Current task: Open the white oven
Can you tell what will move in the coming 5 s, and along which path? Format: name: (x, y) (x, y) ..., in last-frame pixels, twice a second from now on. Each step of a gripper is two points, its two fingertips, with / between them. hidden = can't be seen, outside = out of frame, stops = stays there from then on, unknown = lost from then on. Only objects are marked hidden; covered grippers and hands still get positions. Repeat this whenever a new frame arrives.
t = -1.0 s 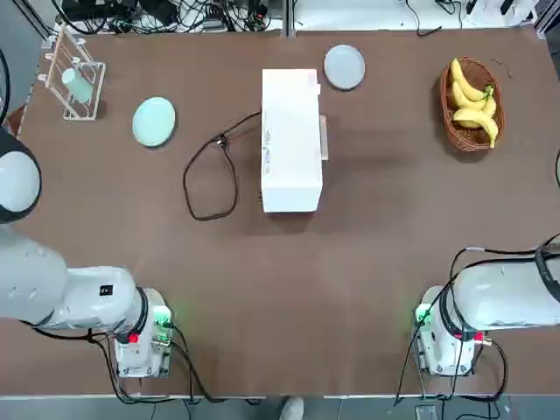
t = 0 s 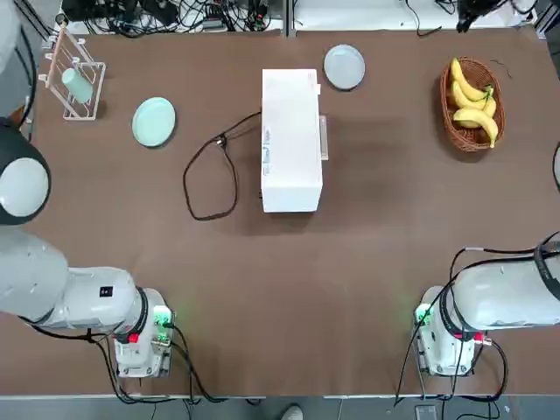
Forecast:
white oven's glass door: (321, 146) (321, 146) (321, 146) (321, 146) (321, 146) (321, 146) (323, 147) (330, 152) (335, 157) (336, 160) (336, 163)
left gripper: outside (201, 62)/(216, 60) (249, 100)/(254, 98) (262, 117)/(266, 115) (269, 126)/(272, 124) (270, 128)/(273, 126) (270, 128)/(273, 126) (269, 127)/(273, 125) (265, 121)/(270, 118) (248, 94)/(261, 89) (230, 68)/(252, 59)
right gripper: (458, 32)/(465, 32) (388, 74)/(391, 75) (353, 105)/(356, 107) (336, 124)/(339, 126) (327, 132)/(330, 134) (323, 135)/(326, 137) (326, 137)/(329, 139) (343, 142)/(346, 144) (358, 141)/(363, 142) (387, 115)/(400, 115) (416, 89)/(437, 88)

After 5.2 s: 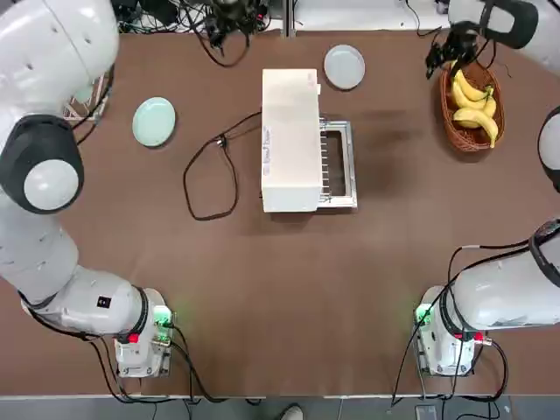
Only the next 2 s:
right gripper: (428, 79)/(452, 77) (459, 31)/(490, 32) (467, 18)/(501, 19) (469, 14)/(504, 15) (471, 11)/(507, 12)

